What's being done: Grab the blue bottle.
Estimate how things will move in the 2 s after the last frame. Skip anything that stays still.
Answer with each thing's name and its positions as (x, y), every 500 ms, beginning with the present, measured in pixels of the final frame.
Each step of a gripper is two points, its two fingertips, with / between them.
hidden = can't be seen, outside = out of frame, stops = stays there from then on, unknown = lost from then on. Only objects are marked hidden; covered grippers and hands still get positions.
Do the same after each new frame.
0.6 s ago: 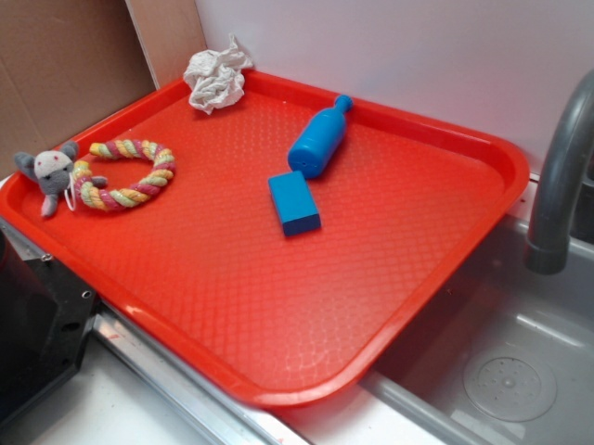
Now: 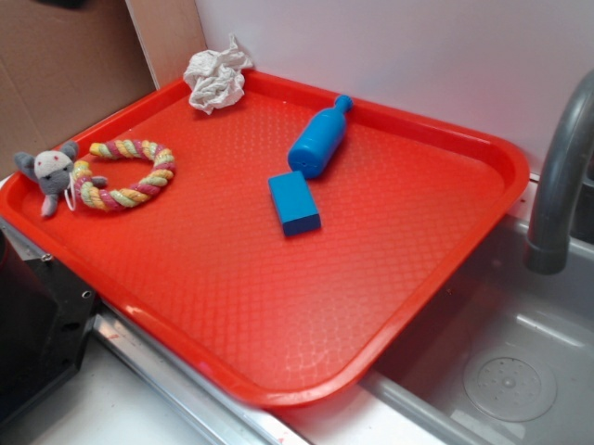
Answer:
robot's right gripper: (22, 1)/(78, 17) (133, 24)/(210, 33) (164, 43)/(238, 50) (263, 108)/(328, 113) (302, 135)/(363, 143)

